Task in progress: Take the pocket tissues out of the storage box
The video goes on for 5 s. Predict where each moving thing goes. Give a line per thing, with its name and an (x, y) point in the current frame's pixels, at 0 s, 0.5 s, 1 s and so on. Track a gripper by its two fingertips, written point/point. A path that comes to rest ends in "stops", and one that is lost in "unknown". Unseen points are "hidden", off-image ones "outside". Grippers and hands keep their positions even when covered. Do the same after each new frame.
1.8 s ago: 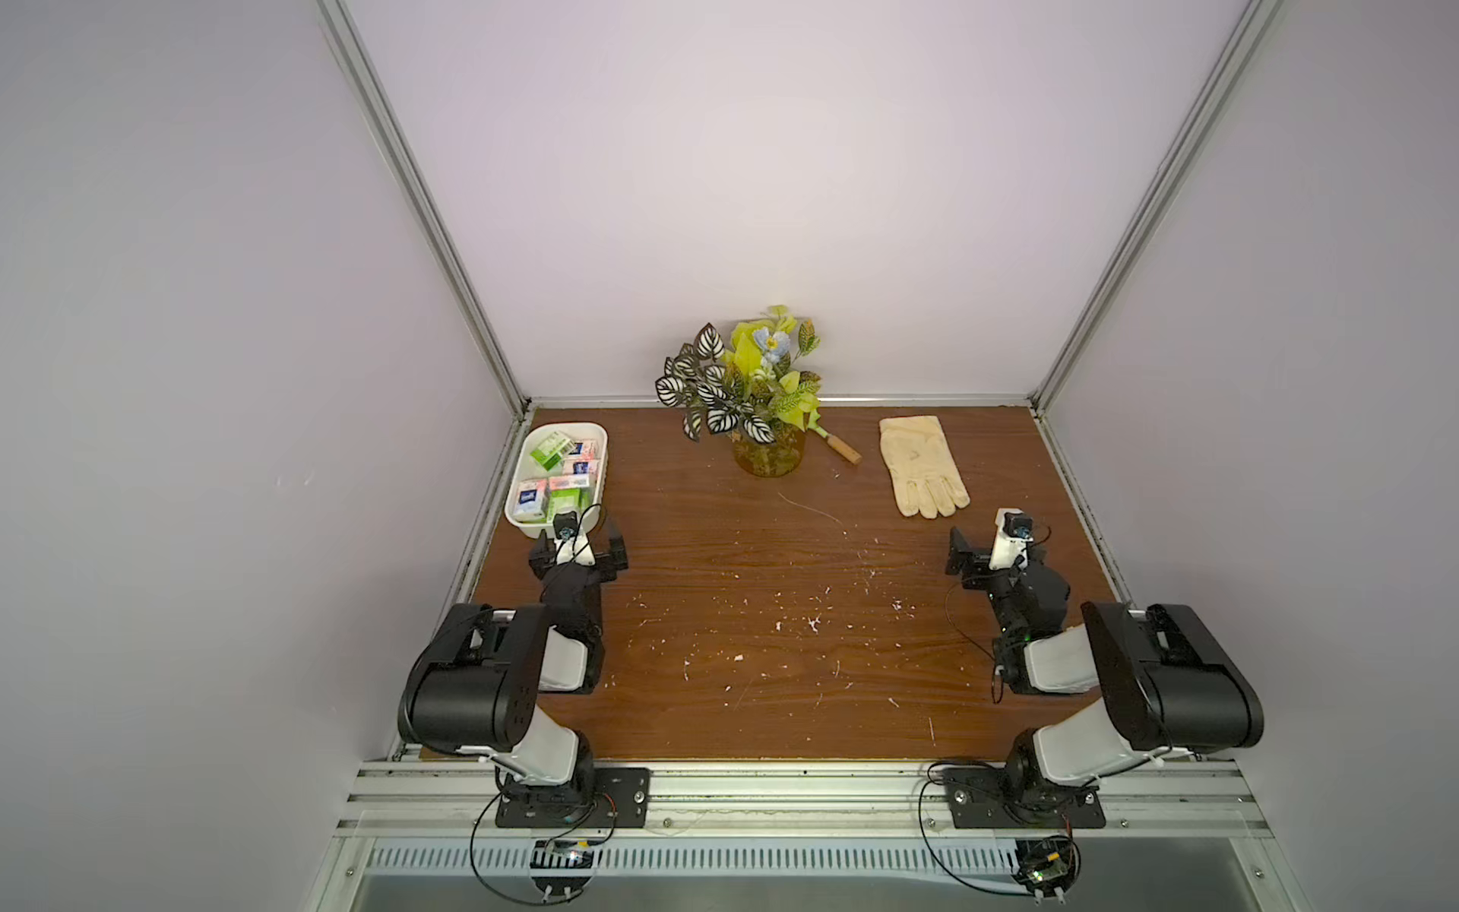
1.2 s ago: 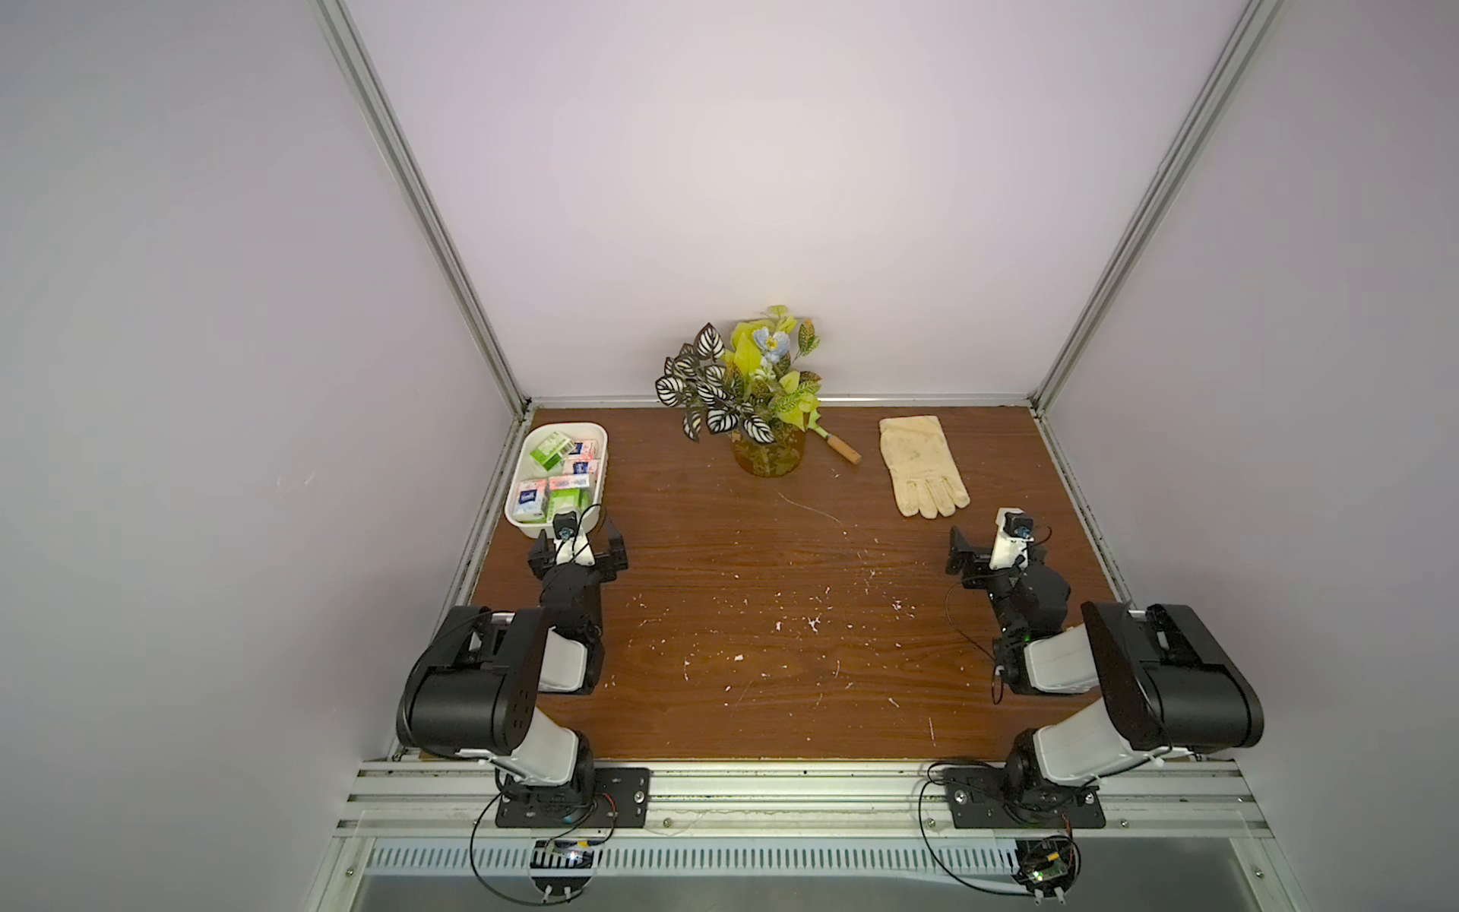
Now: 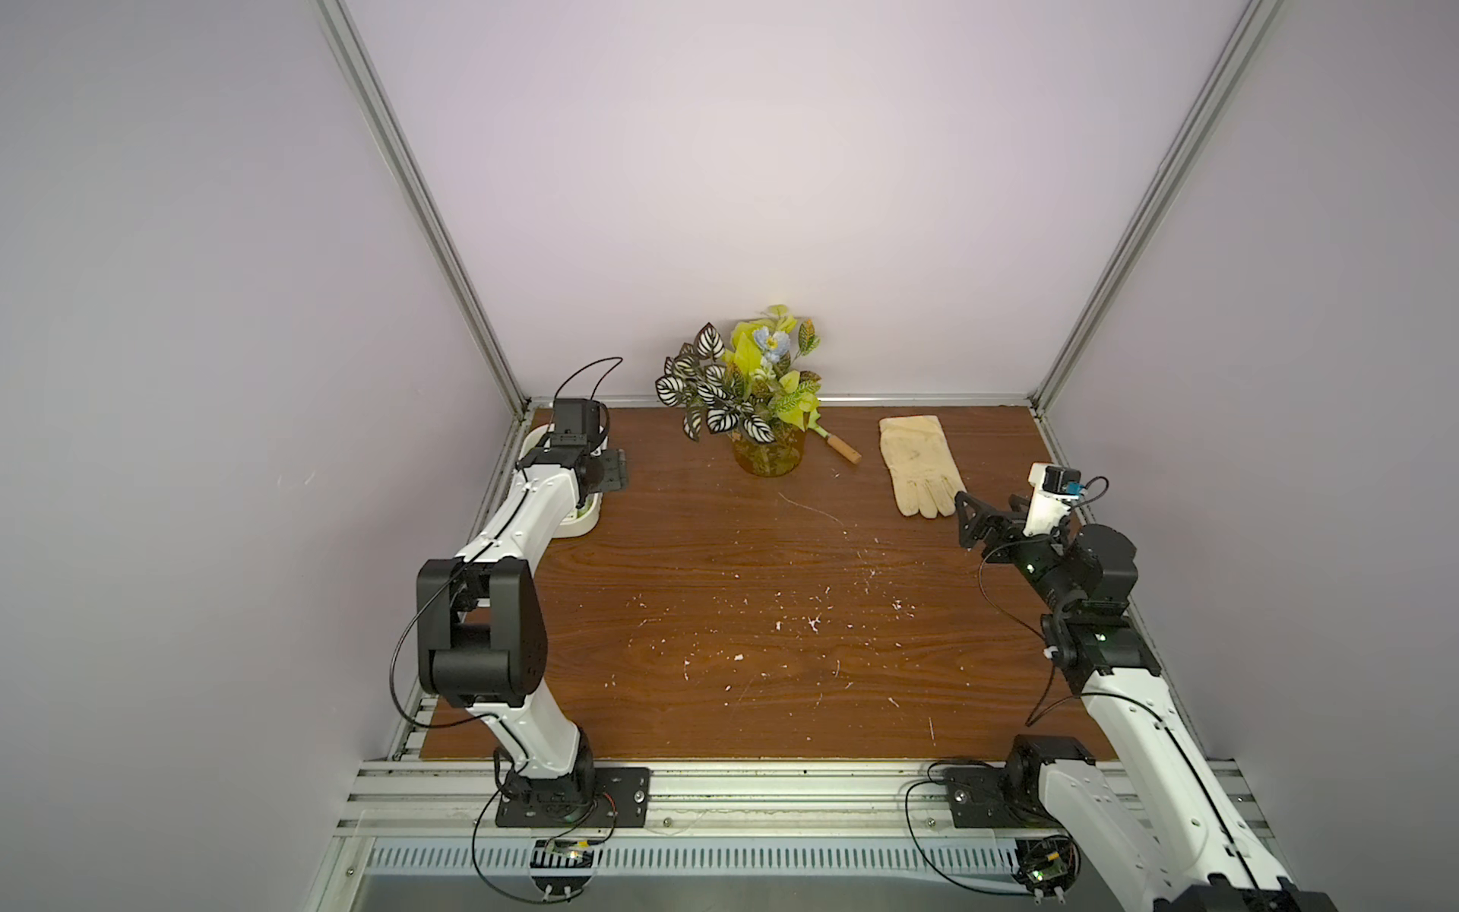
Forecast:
white storage box: (556, 479) (555, 479) (551, 483) (562, 500) (590, 522) (629, 545) (654, 552) stops
green tissue pack: hidden hidden (539, 457) (541, 473) (568, 492) (611, 509) (640, 518) stops
green tissue pack: hidden hidden hidden hidden (584, 540) hidden hidden (668, 591) stops
robot's left gripper: (570, 476)/(614, 471) (586, 496)/(610, 494) (597, 502)/(604, 501) (603, 510)/(605, 510) (639, 545)/(641, 545) (681, 569)/(683, 569) (713, 585)/(715, 585) (702, 575)/(729, 576) (642, 513)/(679, 509) (577, 518)/(611, 502) (603, 537)/(625, 527)
robot's right gripper: (955, 495)/(1005, 497) (955, 495)/(1005, 498) (956, 494)/(1004, 498) (953, 492)/(1001, 495) (953, 493)/(1000, 497) (951, 495)/(998, 499) (950, 497)/(996, 502) (943, 499)/(988, 504) (894, 488)/(940, 482) (816, 493)/(854, 474) (719, 532)/(746, 502)

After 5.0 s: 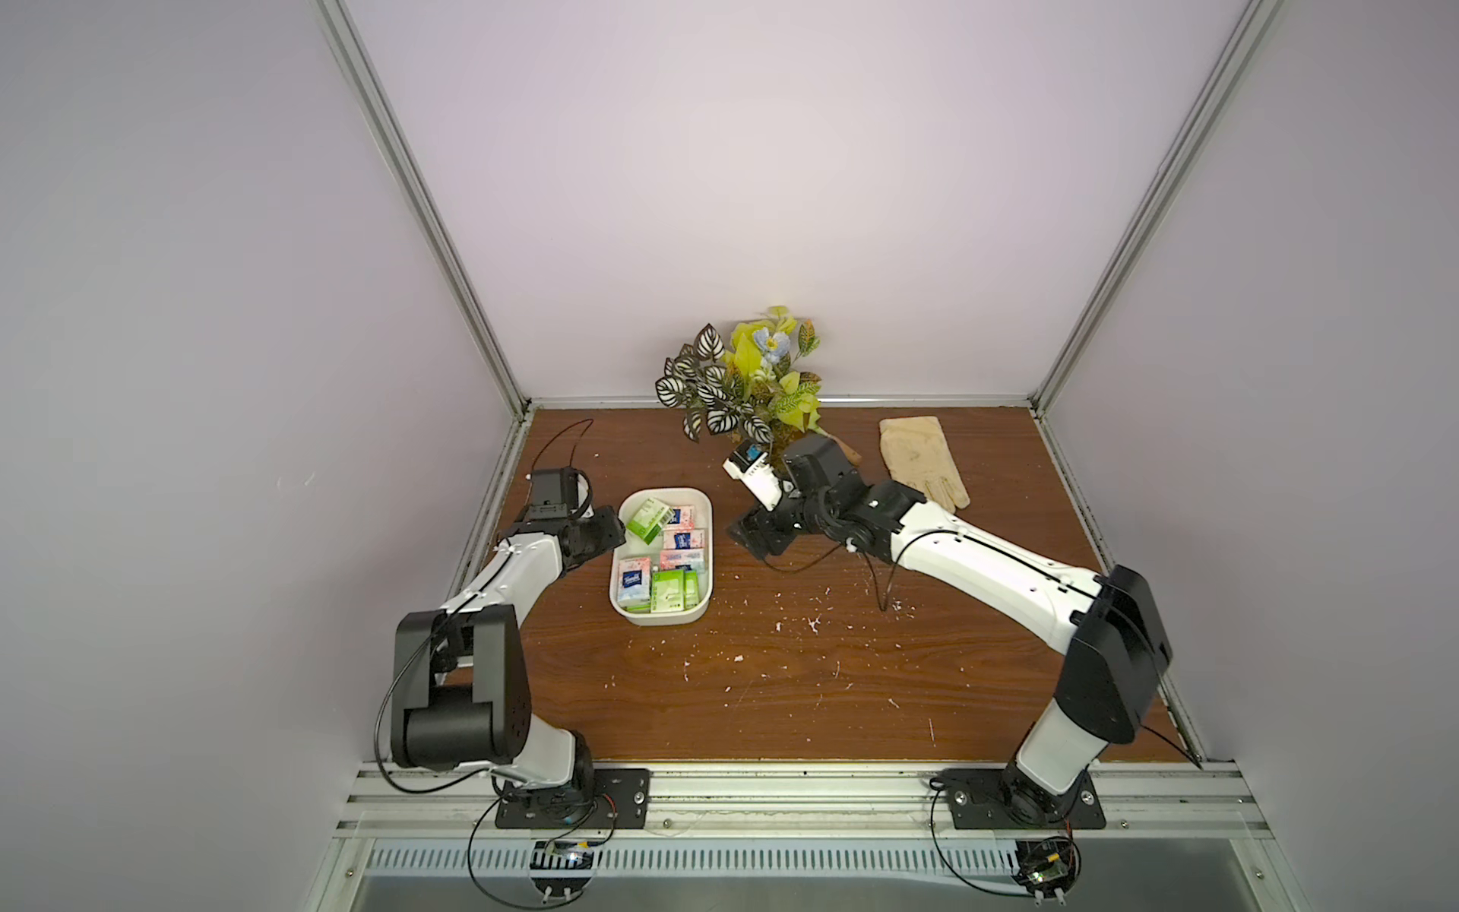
pink and blue tissue pack: (682, 540) hidden hidden hidden hidden (691, 527) (753, 515) (786, 523) (767, 539) stops
robot's left gripper: (601, 536)/(624, 526) (622, 537)/(631, 533) (628, 538)/(635, 535) (629, 536)/(635, 534) (629, 536)/(638, 532) (614, 518)/(639, 509) (583, 511)/(629, 496) (581, 528)/(631, 511) stops
robot's right gripper: (725, 531)/(752, 501) (670, 556)/(685, 529) (675, 554)/(684, 531) (682, 561)/(688, 541) (683, 559)/(686, 549) (683, 524)/(688, 515) (780, 515)/(788, 511) (784, 519)/(788, 521) (770, 540)/(774, 544) (767, 538)/(773, 546) (775, 532)/(789, 542)

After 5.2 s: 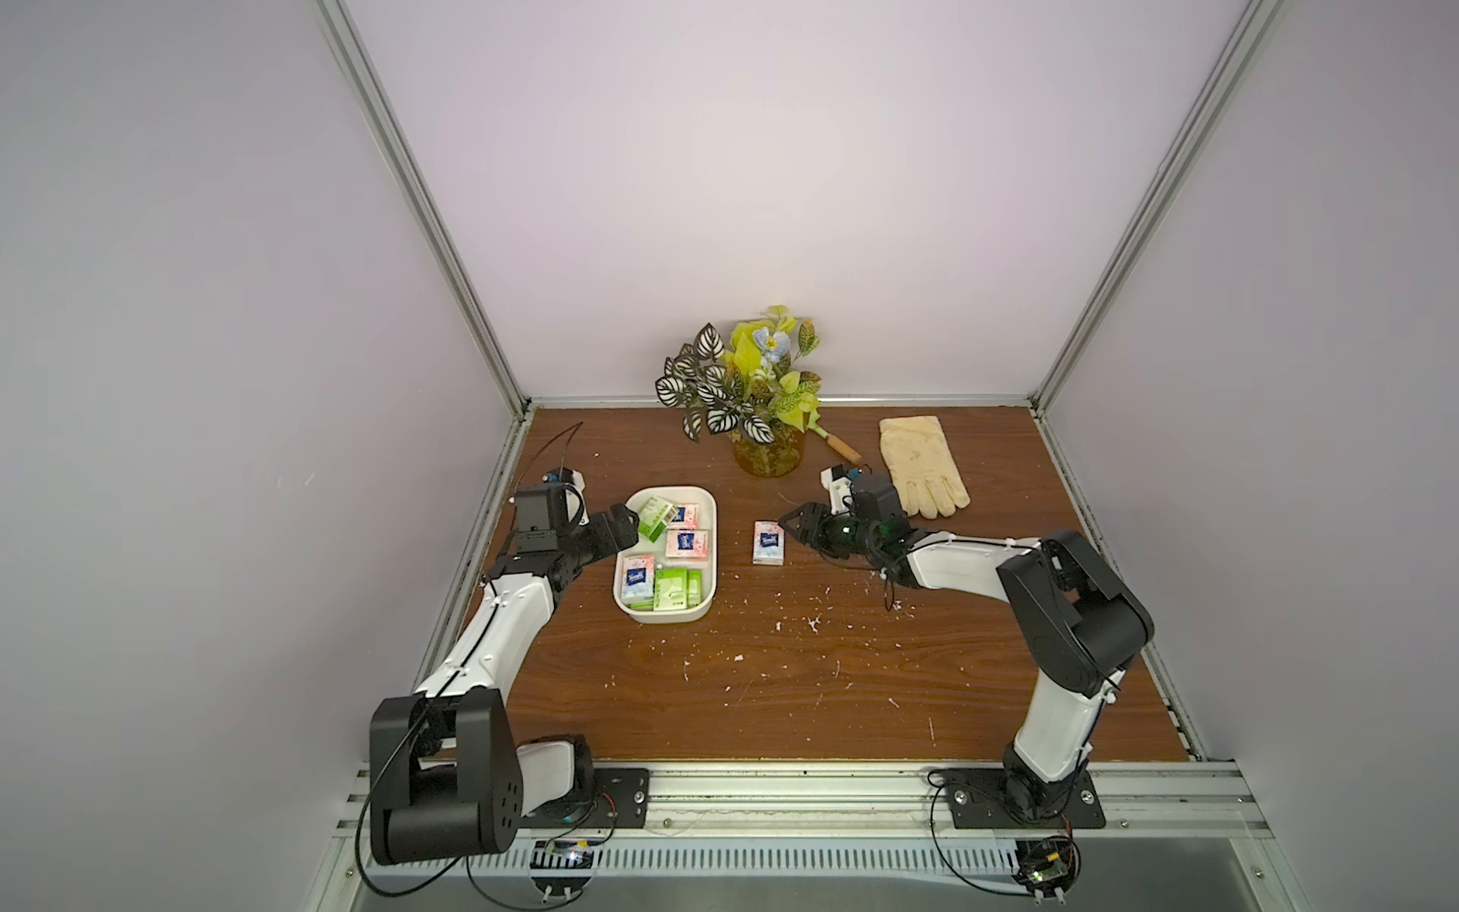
green tissue pack: (652, 520) (652, 520) (654, 520) (655, 520) (657, 520) (657, 520) (659, 522) (670, 520) (726, 521) (782, 522) (825, 527)
robot's left gripper: (590, 535)/(636, 517) (601, 542)/(636, 527) (615, 545)/(642, 531) (627, 549)/(642, 541) (631, 547)/(642, 542) (633, 547)/(641, 543) (633, 547)/(641, 543) (632, 546)/(644, 541) (609, 514)/(634, 505) (582, 535)/(630, 515) (581, 537)/(629, 517)
robot's right gripper: (778, 522)/(795, 530) (718, 503)/(734, 514) (657, 495)/(679, 510) (651, 504)/(675, 519) (651, 503)/(675, 517) (651, 504)/(671, 516) (651, 507)/(665, 515) (655, 507)/(664, 510) (680, 478)/(688, 479) (778, 501)/(785, 502) (826, 509)/(832, 512)

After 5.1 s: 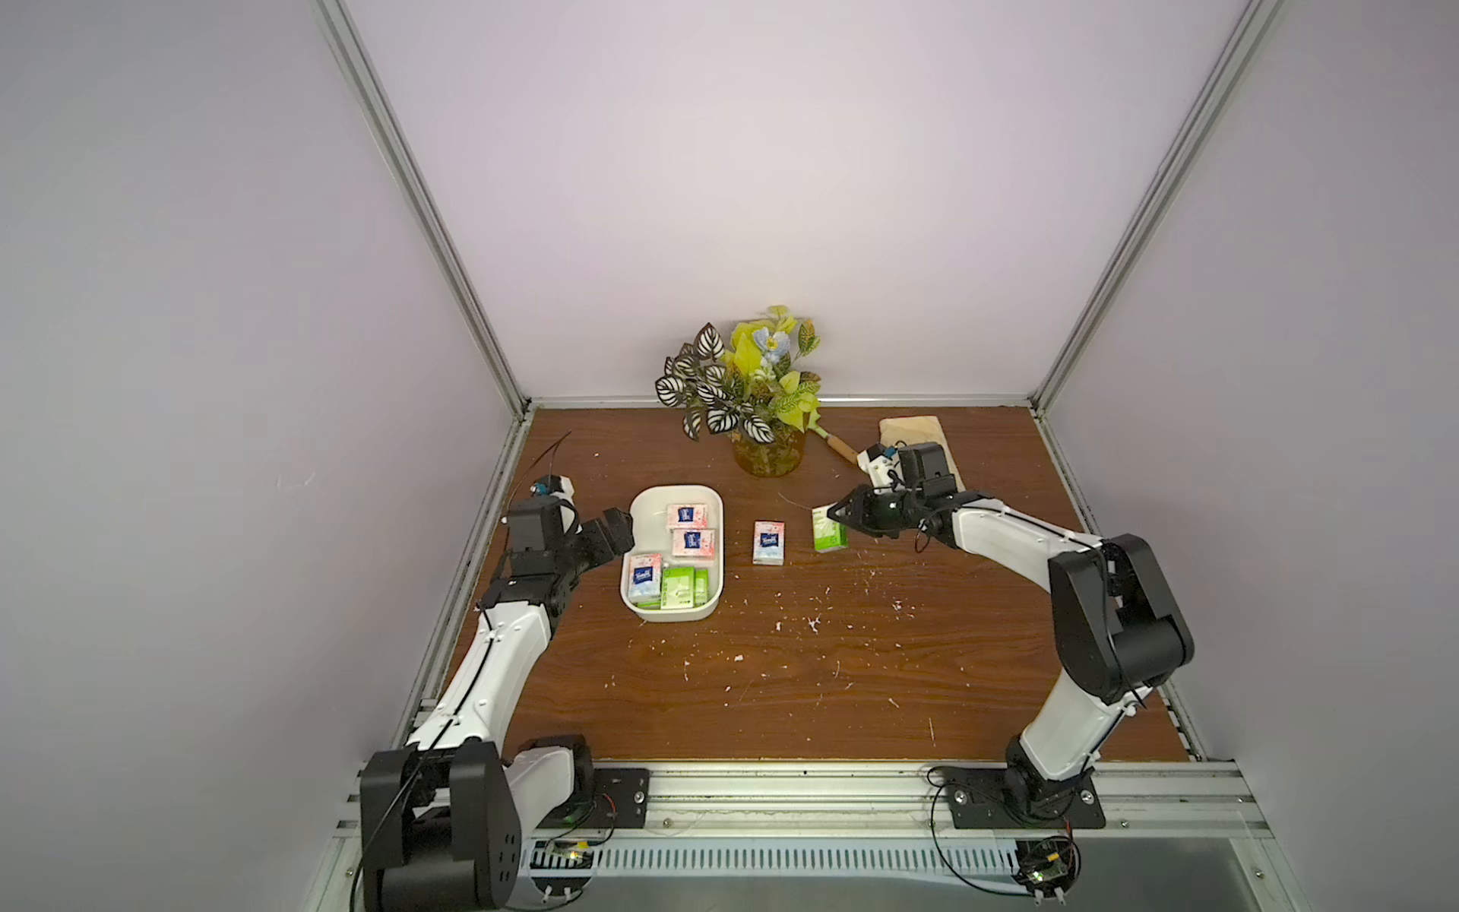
robot's left gripper: (581, 537)/(629, 517) (581, 539)/(629, 519) (581, 541)/(630, 520) (582, 541)/(630, 521) (582, 541)/(630, 521) (591, 544)/(634, 525) (612, 554)/(639, 540) (617, 559)/(638, 548) stops
robot's right gripper: (826, 513)/(833, 516) (817, 525)/(823, 528) (815, 529)/(820, 532) (815, 529)/(825, 535) (818, 527)/(834, 534) (807, 497)/(830, 498) (701, 530)/(726, 529) (668, 556)/(705, 554) (653, 563)/(694, 558) (657, 583)/(699, 578) (648, 584)/(687, 581)

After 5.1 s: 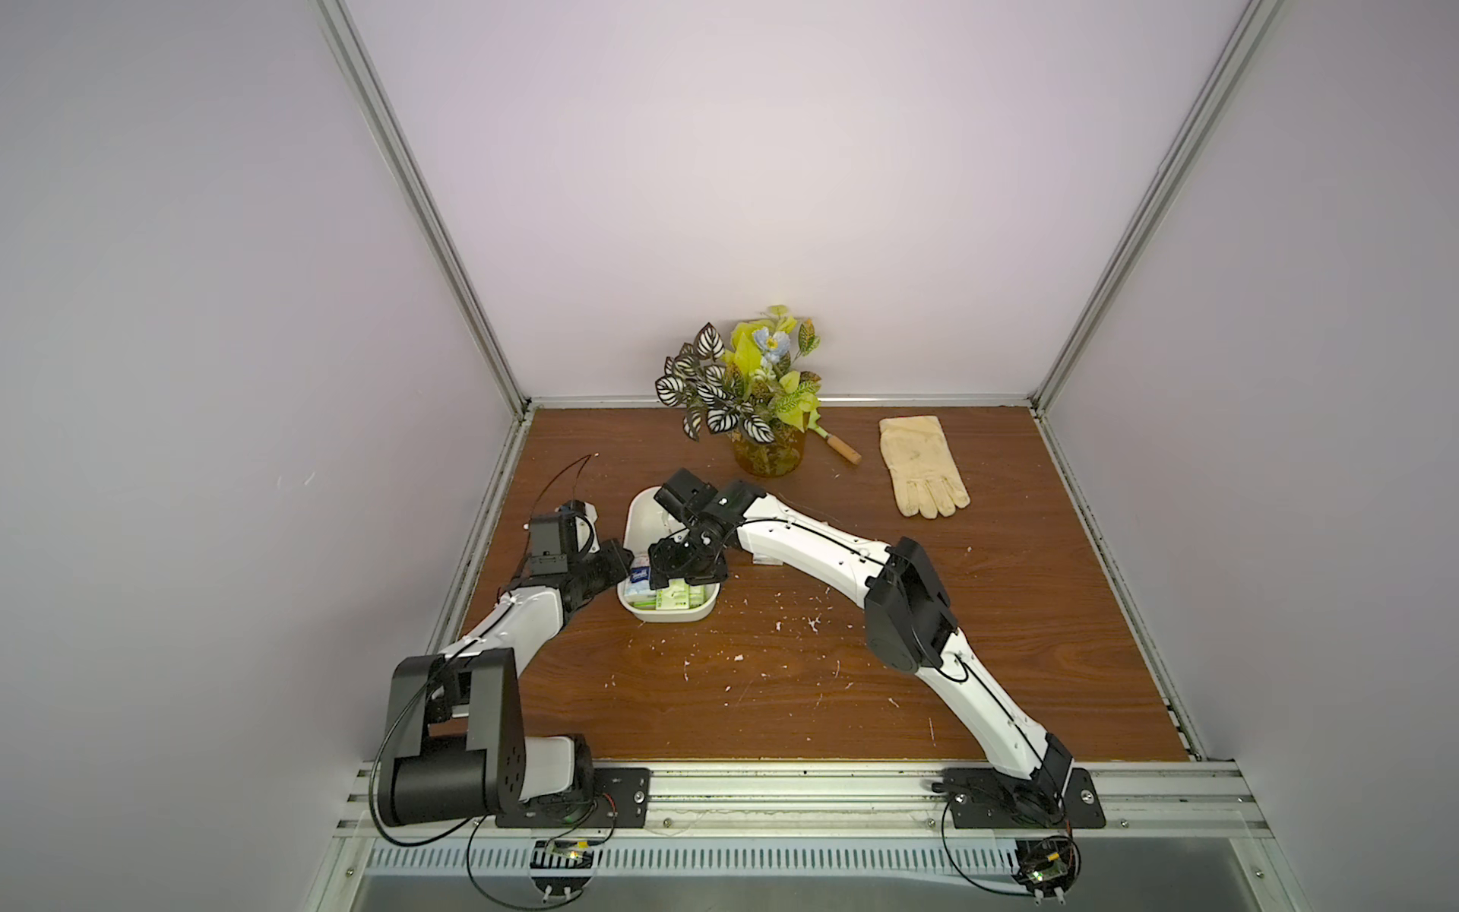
green tissue pack: (672, 588) (670, 588) (668, 588) (667, 575) (695, 539) (787, 520) (855, 527) (860, 535) stops
robot's left gripper: (628, 558)/(634, 555) (628, 558)/(634, 555) (628, 558)/(633, 555) (626, 559)/(635, 554) (599, 523)/(632, 509) (570, 518)/(621, 500) (569, 530)/(621, 511) (569, 536)/(621, 517) (570, 538)/(622, 519) (574, 539)/(625, 520) (598, 549)/(634, 534)
robot's right gripper: (649, 585)/(687, 582) (653, 571)/(678, 567) (664, 575)/(676, 573) (667, 566)/(674, 564) (692, 514)/(698, 512) (804, 503)/(809, 502) (874, 511)/(878, 511) (875, 527)/(878, 528) (871, 523)/(878, 523) (866, 494)/(886, 494) (779, 494)/(804, 491)

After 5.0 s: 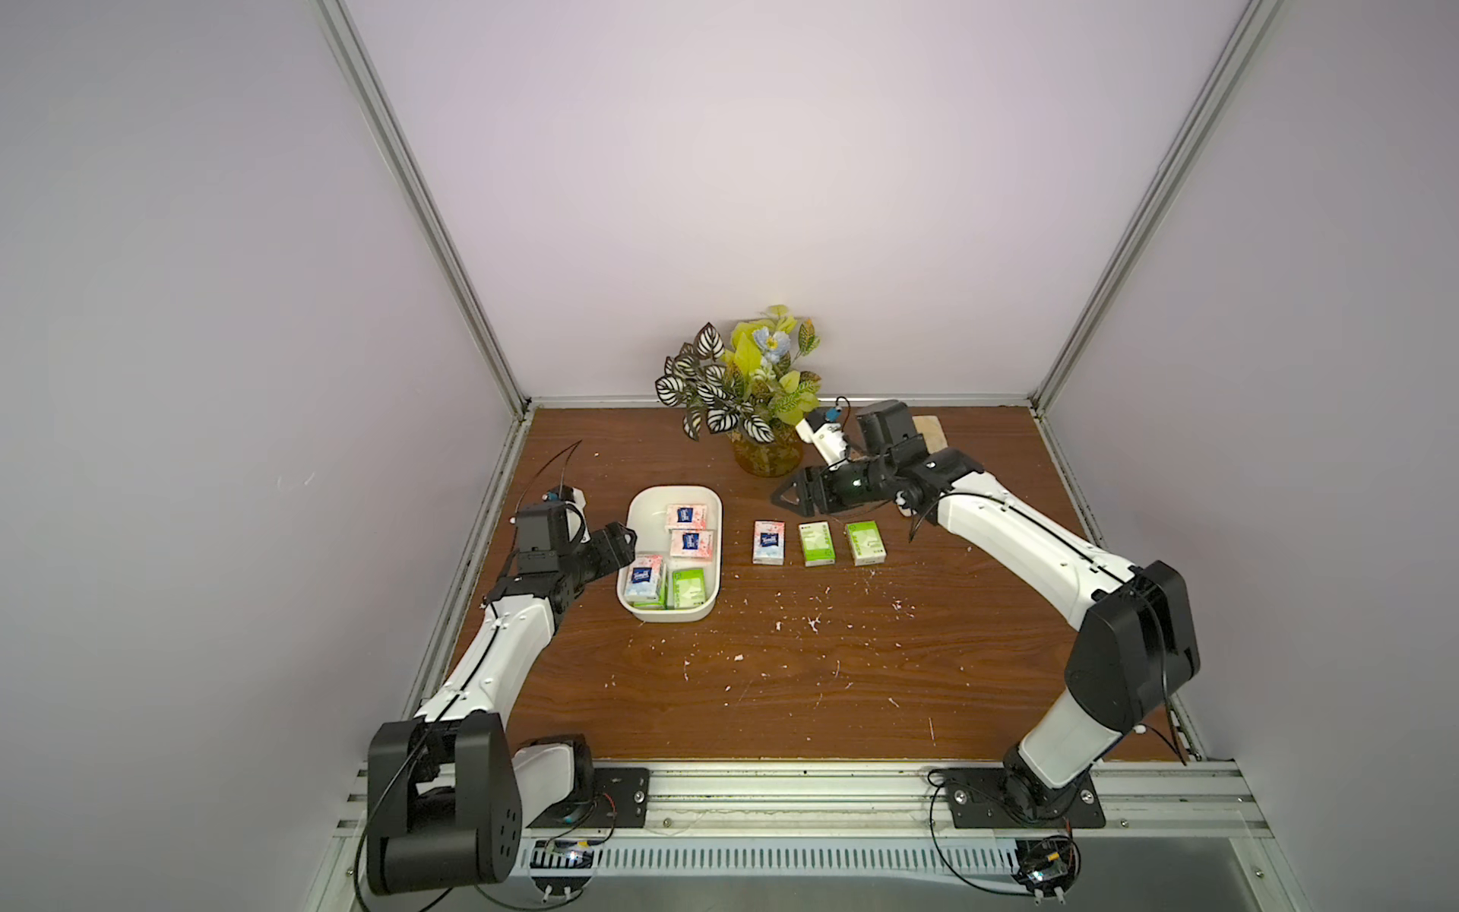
pink and blue tissue pack: (645, 575) (645, 575) (645, 575) (646, 574) (647, 570) (646, 568) (646, 566) (646, 564) (647, 561) (658, 554) (670, 545)
robot's left gripper: (600, 550)/(634, 535) (614, 563)/(638, 551) (620, 565)/(631, 559) (623, 562)/(628, 560) (627, 560)/(628, 559) (627, 559)/(629, 559) (627, 559)/(629, 558) (627, 559)/(629, 558) (628, 559)/(629, 558) (626, 560)/(630, 557) (611, 547)/(636, 536)
robot's right gripper: (771, 497)/(796, 494) (679, 555)/(710, 549) (642, 556)/(671, 550) (641, 571)/(670, 566) (636, 571)/(662, 568) (635, 574)/(657, 572) (634, 573)/(655, 571) (629, 563)/(649, 562) (629, 566)/(649, 565) (638, 568)/(648, 567) (669, 541)/(677, 541)

